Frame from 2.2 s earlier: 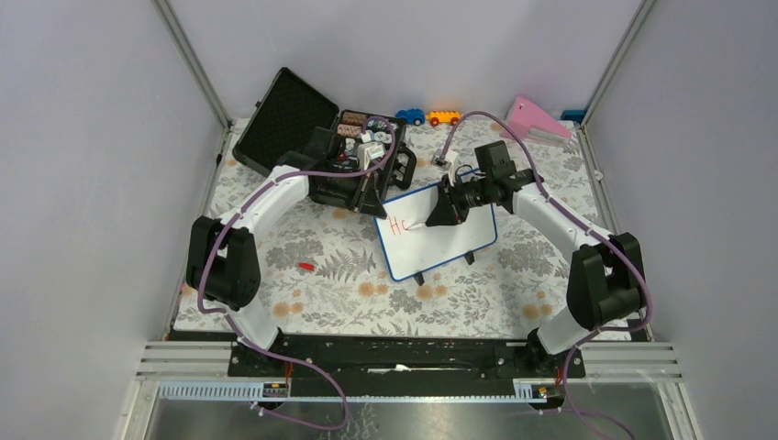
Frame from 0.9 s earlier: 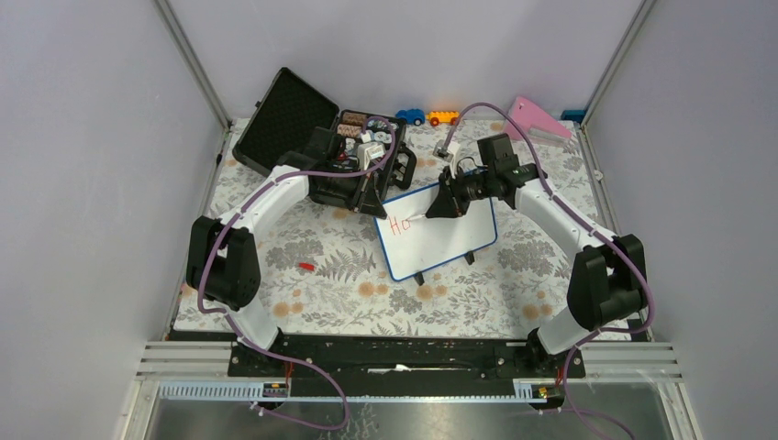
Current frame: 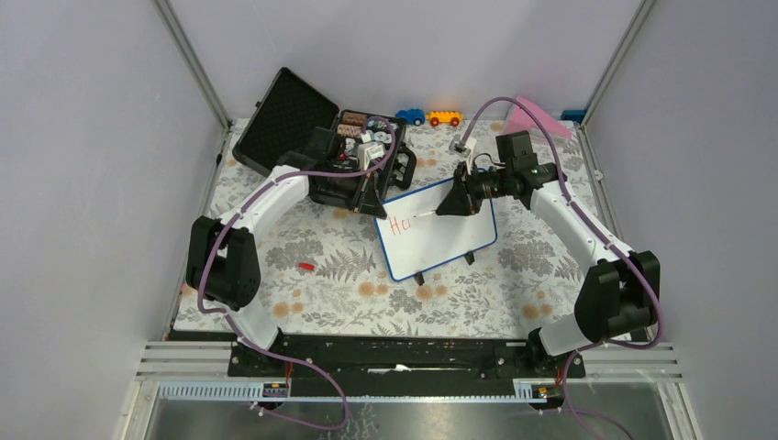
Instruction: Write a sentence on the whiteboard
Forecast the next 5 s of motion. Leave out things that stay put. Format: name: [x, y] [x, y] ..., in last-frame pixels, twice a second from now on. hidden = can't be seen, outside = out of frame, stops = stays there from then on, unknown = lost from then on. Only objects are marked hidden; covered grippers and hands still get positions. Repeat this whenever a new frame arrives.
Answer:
white marker with red tip: [438, 212] [442, 213] [438, 212] [434, 211] [433, 213] [434, 224] [435, 227] [433, 217] stops

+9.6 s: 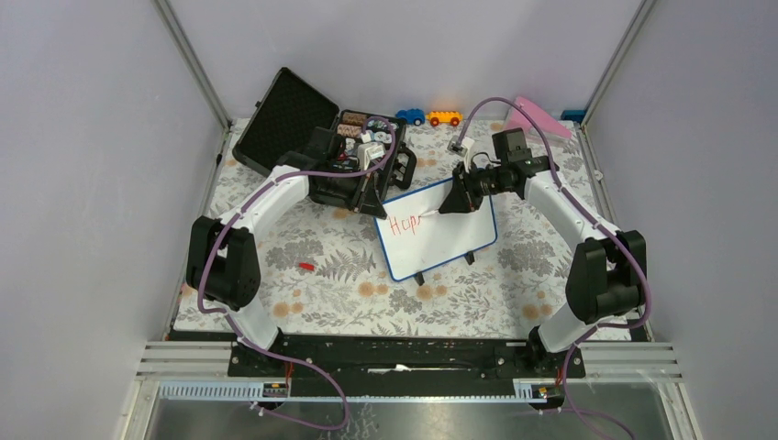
white marker with red tip: [439, 212] [436, 213] [440, 219] [443, 218] [447, 212] [452, 206] [453, 202] [451, 202] [448, 202] [447, 208] [449, 218]

